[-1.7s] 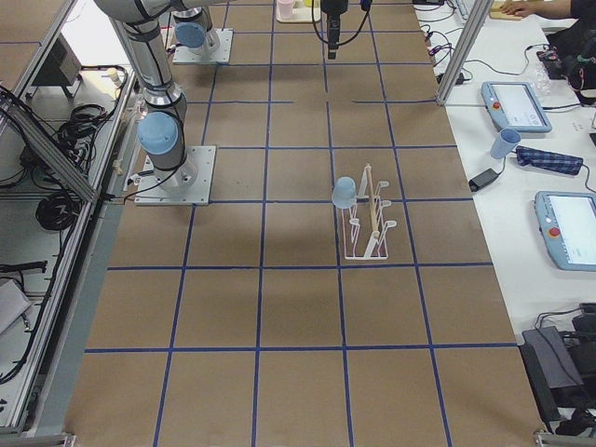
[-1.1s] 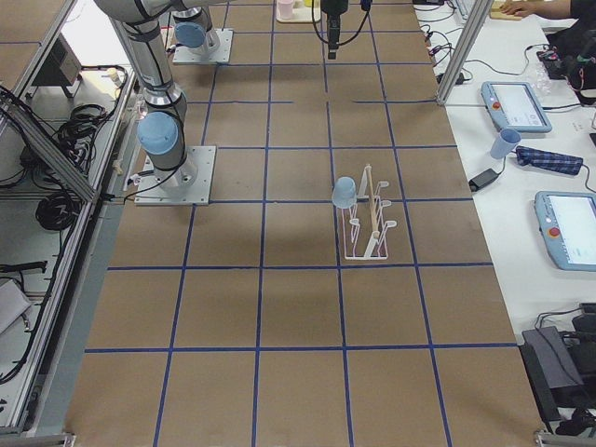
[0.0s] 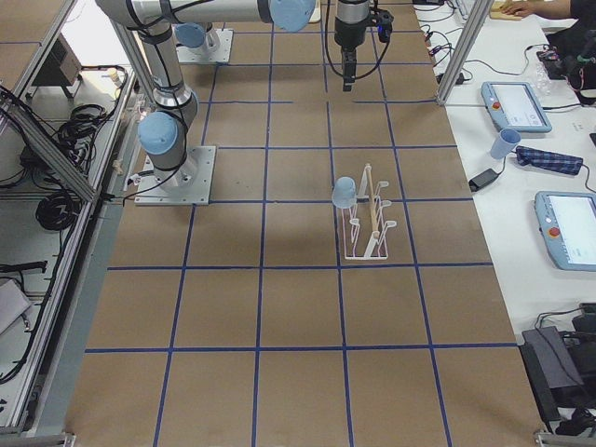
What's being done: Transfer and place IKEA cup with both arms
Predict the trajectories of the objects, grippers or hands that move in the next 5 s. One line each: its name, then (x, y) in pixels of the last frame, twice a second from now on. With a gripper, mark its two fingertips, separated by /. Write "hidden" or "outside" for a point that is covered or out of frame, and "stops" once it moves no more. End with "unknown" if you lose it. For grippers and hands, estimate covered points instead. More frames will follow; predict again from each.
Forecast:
robot's right gripper: (346, 68)/(347, 89) (345, 107)/(349, 130) (346, 138)/(351, 162) (348, 156)/(353, 181) (349, 163)/(353, 187) (344, 169)/(348, 193) (344, 171)/(348, 195) (345, 176)/(349, 200) (345, 179)/(348, 201) (346, 181)/(349, 199) (347, 177)/(350, 195)

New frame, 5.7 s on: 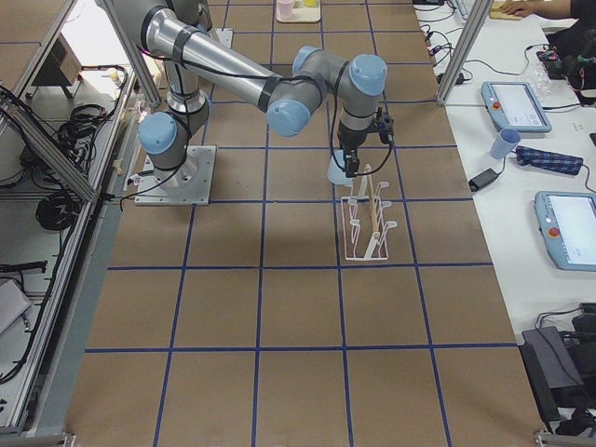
light blue cup: (339, 168) (327, 118) (319, 86) hidden hidden hidden hidden hidden hidden hidden hidden
robot's right gripper: (342, 153)/(345, 172) (328, 106)/(330, 127) (322, 54)/(320, 78) (323, 9)/(318, 34) outside outside outside stops

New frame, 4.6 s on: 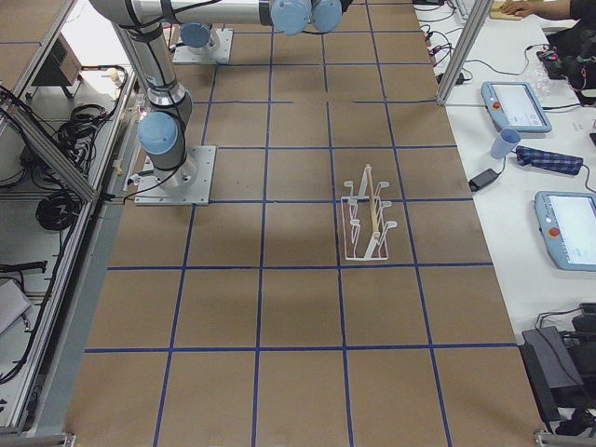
robot's right gripper: outside outside outside outside outside outside outside outside (322, 1)/(315, 32) (322, 43)/(316, 68) (326, 55)/(322, 74)

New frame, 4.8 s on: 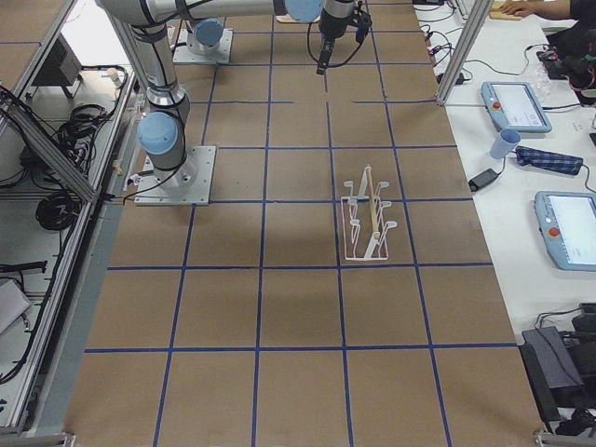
robot's left gripper: outside outside outside outside outside stops
robot's right gripper: (324, 53)/(319, 73) (331, 55)/(327, 74) (336, 53)/(333, 71) stops

